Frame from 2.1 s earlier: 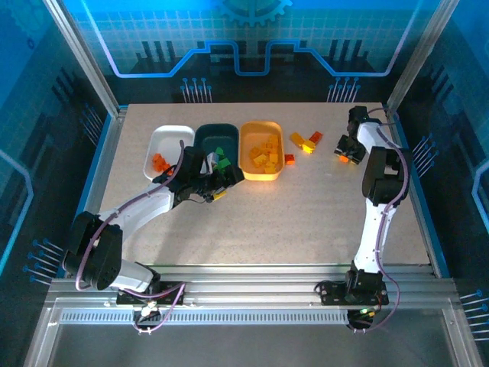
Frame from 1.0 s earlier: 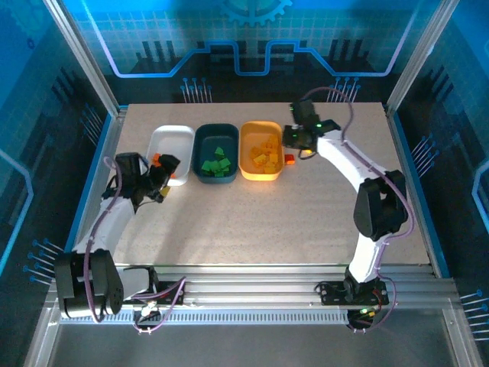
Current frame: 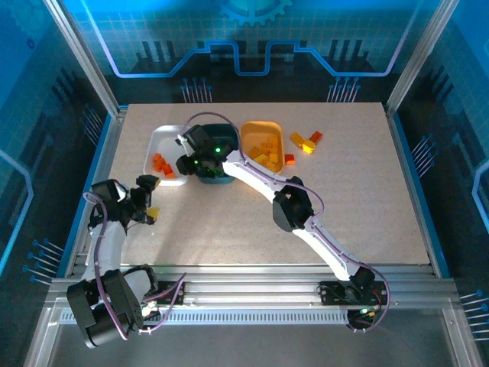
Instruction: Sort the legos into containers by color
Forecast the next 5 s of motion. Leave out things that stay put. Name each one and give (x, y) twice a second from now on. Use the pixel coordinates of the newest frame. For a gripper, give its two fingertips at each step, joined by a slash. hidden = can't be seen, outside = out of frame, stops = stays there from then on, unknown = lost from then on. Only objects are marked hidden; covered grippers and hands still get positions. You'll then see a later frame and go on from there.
yellow lego brick: (308, 146) (308, 146) (308, 147) (308, 147) (309, 149) (311, 152) (290, 155) (264, 158) stops
robot's left gripper: (158, 207)/(159, 182) (159, 205)/(161, 180) (192, 194)/(204, 176) (220, 191)/(238, 179) (218, 189)/(236, 177) (217, 188)/(236, 177) (195, 184)/(212, 168) (186, 187)/(201, 170) (190, 187)/(205, 170) (195, 187)/(211, 171) (195, 185)/(211, 169)
robot's right gripper: (180, 168)/(187, 165) (175, 171)/(188, 164) (242, 131)/(259, 128) (300, 146)/(318, 149) (300, 144)/(317, 148) (305, 151)/(315, 153) (272, 145)/(283, 144) (254, 150)/(270, 147) (292, 130)/(310, 128) (289, 136)/(306, 133) (289, 140)/(303, 135)

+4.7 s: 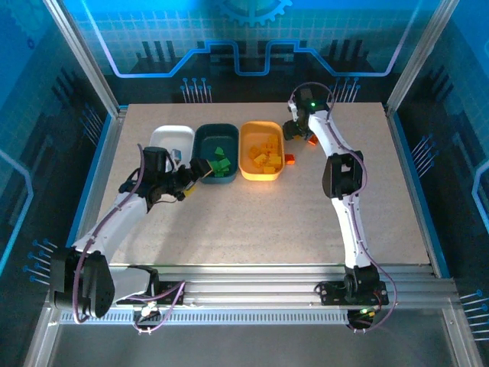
robot's left gripper: (195, 186)/(211, 170) (195, 185)/(210, 169) (195, 186)/(210, 170) (212, 191)/(228, 178) (212, 194)/(229, 181) (212, 194)/(228, 181) (212, 194)/(229, 181) (211, 192)/(228, 179) (191, 184)/(206, 169) (157, 200)/(165, 177) (159, 202)/(165, 179)
robot's right gripper: (289, 136)/(305, 132) (289, 139)/(300, 136) (291, 139)/(297, 137) (286, 131)/(293, 130) (261, 141)/(280, 136) (320, 131)/(339, 136) (313, 135)/(326, 139) (314, 140)/(322, 142) (310, 141)/(316, 142) (203, 154)/(210, 152) (175, 169)/(187, 164)

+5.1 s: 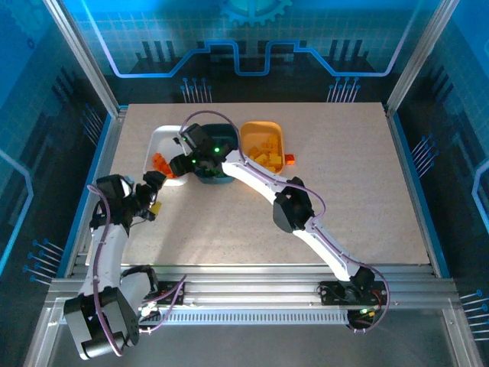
red lego brick: (289, 159) hidden (289, 159) (289, 159) (291, 159) (296, 161) (301, 162) hidden hidden hidden hidden
robot's left gripper: (160, 202)/(166, 178) (175, 200)/(183, 180) (198, 202)/(211, 185) (199, 199)/(212, 182) (199, 197)/(212, 181) (199, 198)/(212, 181) (198, 198)/(212, 181) (199, 197)/(212, 181) (198, 197)/(212, 181) (173, 196)/(183, 175) (161, 210)/(166, 185)
robot's right gripper: (174, 168)/(188, 162) (237, 152)/(252, 150) (293, 152)/(308, 154) (297, 157)/(311, 159) (295, 150)/(310, 152) (289, 154)/(304, 156) (294, 159)/(308, 161) (304, 153)/(321, 155) (301, 163)/(313, 165) (279, 150)/(289, 150) (176, 169)/(184, 164)

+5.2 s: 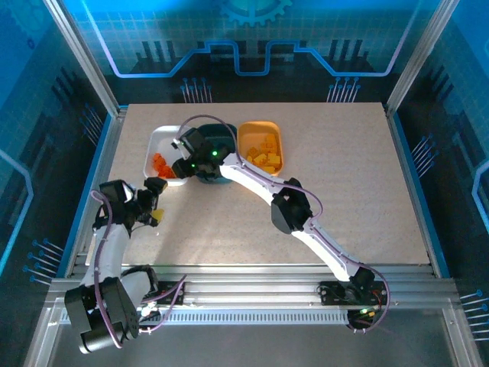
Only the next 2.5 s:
robot's left gripper: (162, 209)/(166, 185) (165, 206)/(170, 183) (163, 184)/(179, 168) (156, 180)/(182, 177) (155, 180)/(180, 178) (159, 169)/(184, 169)
robot's right gripper: (177, 171)/(186, 165) (181, 170)/(197, 160) (235, 167)/(261, 147) (290, 172)/(315, 158) (316, 179)/(342, 173) (316, 175)/(341, 171)

